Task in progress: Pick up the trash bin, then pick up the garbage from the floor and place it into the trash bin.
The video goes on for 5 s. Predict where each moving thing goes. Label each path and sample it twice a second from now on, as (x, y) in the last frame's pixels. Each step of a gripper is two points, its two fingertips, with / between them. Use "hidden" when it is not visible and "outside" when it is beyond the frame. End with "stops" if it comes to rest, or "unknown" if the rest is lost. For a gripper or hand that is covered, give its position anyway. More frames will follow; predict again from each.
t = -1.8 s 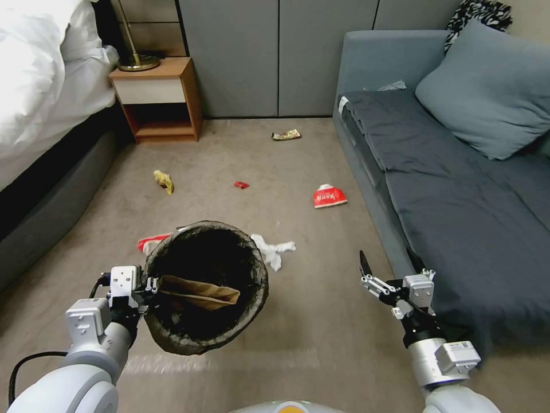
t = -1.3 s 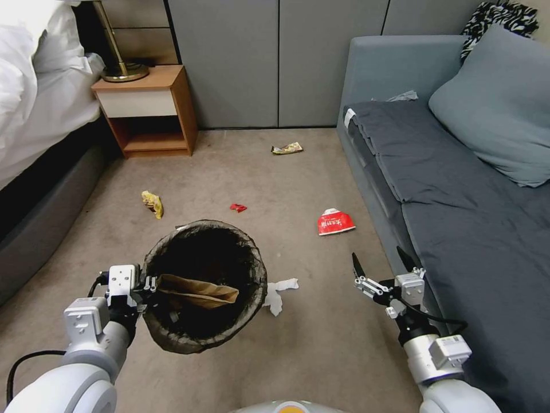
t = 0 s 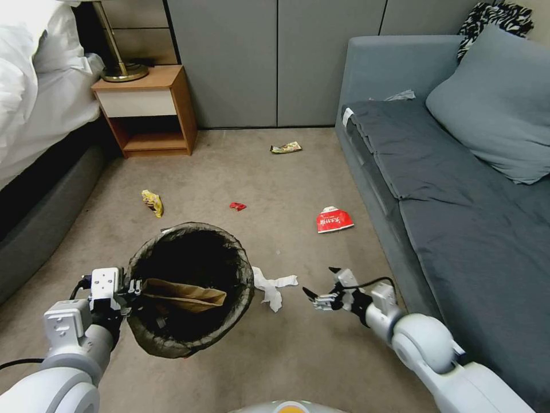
black-lined trash bin: (191, 290) (191, 288) (191, 286) (192, 286) (193, 286) (195, 284) (197, 281) (200, 280) stops
crumpled white tissue: (273, 287) (273, 287) (273, 287) (273, 287) (273, 287) (273, 287) (277, 283) (281, 279) (284, 264) (293, 234) (289, 198)
robot's left gripper: (137, 267)/(137, 267) (136, 265)/(137, 265) (137, 264)/(138, 264) (138, 263)/(139, 263) (139, 264)/(140, 264) (142, 262)/(143, 262) (145, 257)/(146, 257) (148, 256)/(149, 256) (147, 258)/(148, 258) (148, 258)/(149, 258) (152, 258)/(153, 258)
robot's right gripper: (327, 268)/(302, 287) (302, 268)/(279, 286) (283, 269)/(261, 288) (285, 276)/(264, 294) (287, 273)/(266, 290) (284, 276)/(269, 288) (280, 284)/(277, 287) (281, 284)/(281, 284) (285, 270)/(285, 270) (295, 236)/(295, 237) (308, 188)/(308, 188)

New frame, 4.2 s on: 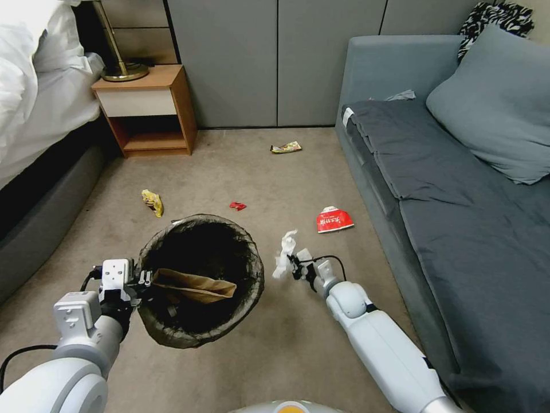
black-lined trash bin: (200, 281) (202, 281) (204, 281) (207, 282) (209, 282) (209, 282) (209, 281) (209, 281) (211, 281) (212, 279) (217, 275)
crumpled white tissue: (286, 255) (297, 220) (284, 183) (234, 184) (205, 225) (199, 250) (221, 281) (226, 287) (229, 287) (230, 286) (235, 282)
robot's left gripper: (148, 258)/(149, 258) (149, 258)/(150, 258) (153, 257)/(154, 257) (157, 256)/(158, 256) (158, 255)/(159, 255) (158, 255)/(159, 255) (158, 255)/(159, 255) (157, 255)/(158, 255) (160, 254)/(161, 254) (162, 253)/(163, 253) (165, 250)/(166, 250)
robot's right gripper: (288, 256)/(288, 256) (301, 222)/(301, 222) (300, 177)/(300, 177) (237, 176)/(236, 176) (206, 233)/(206, 233) (213, 243)/(207, 251) (225, 235)/(204, 264) (239, 202)/(203, 241) (353, 155)/(309, 174) (432, 201)/(381, 207) (430, 224)/(379, 228)

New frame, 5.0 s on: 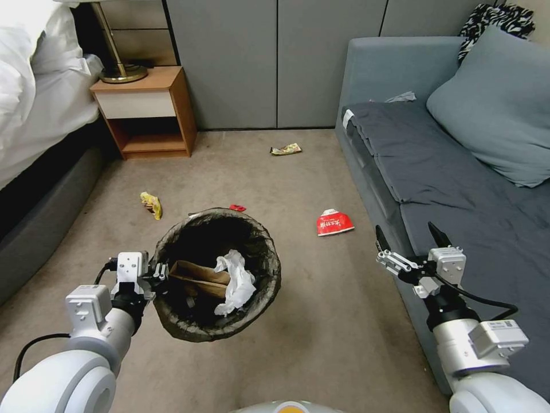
flattened red paper bowl: (334, 223) (337, 234) (339, 246) (342, 259) (344, 274) (347, 286) stops
robot's right gripper: (430, 224)/(379, 228) (424, 226)/(374, 230) (420, 229)/(371, 232) (417, 230)/(369, 234) (412, 232)/(365, 235) (405, 234)/(359, 237) (373, 255)/(339, 249) (356, 264)/(328, 251) (357, 273)/(330, 259) (362, 281)/(336, 266) (362, 287)/(336, 272)

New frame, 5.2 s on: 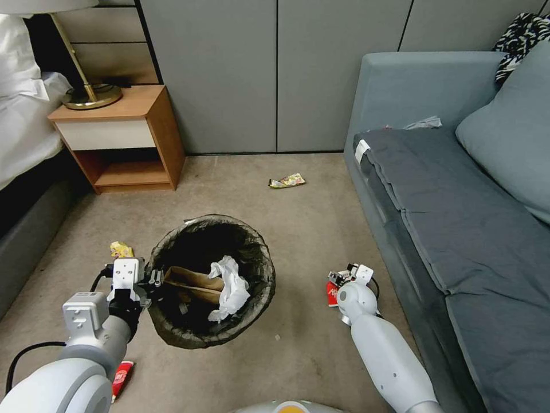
flattened red paper bowl: (348, 290) (347, 288) (346, 284) (354, 262) (352, 203) (303, 224) (254, 245) (216, 266) (223, 290) (215, 297) (212, 295)
robot's right gripper: (360, 288)/(335, 273) (350, 283)/(336, 275) (346, 278)/(344, 277) (357, 250)/(357, 250) (351, 193)/(351, 193) (300, 186)/(300, 186) (240, 232)/(240, 232) (212, 262)/(212, 262) (226, 251)/(209, 268) (243, 242)/(207, 277) (284, 207)/(245, 237)

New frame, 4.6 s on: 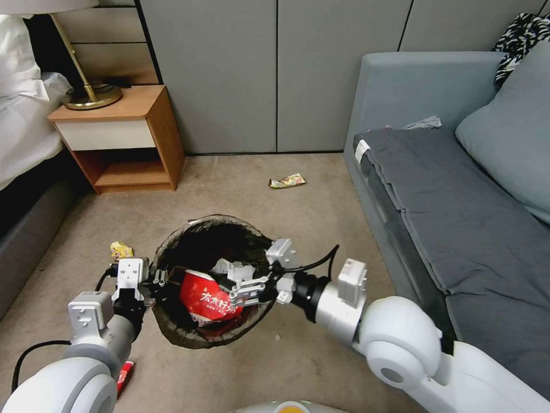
small red wrapper: hidden hidden hidden hidden hidden (300, 258) (323, 261) (324, 262) (324, 262) (324, 267) (326, 276)
robot's right gripper: (246, 239)/(210, 274) (303, 200)/(263, 227) (405, 180)/(358, 189) (420, 218)/(372, 223) (417, 220)/(369, 224) (419, 223)/(371, 226) (410, 228)/(366, 230) (402, 229)/(363, 226) stops

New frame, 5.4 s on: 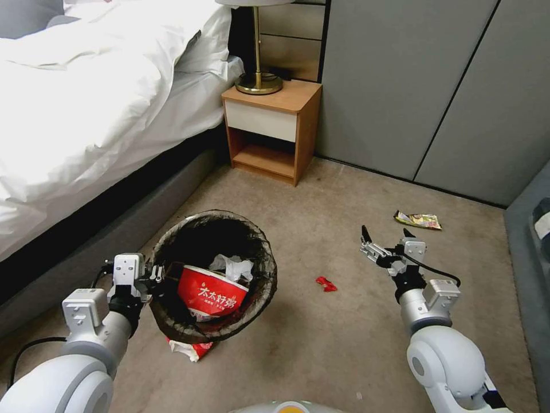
small red wrapper: (327, 284) (328, 295) stops
robot's right gripper: (404, 230)/(364, 227) (398, 234)/(359, 232) (360, 262)/(329, 263) (347, 274)/(319, 276) (346, 276)/(319, 278) (347, 285)/(321, 289) (349, 293)/(321, 296) (344, 292)/(317, 296) stops

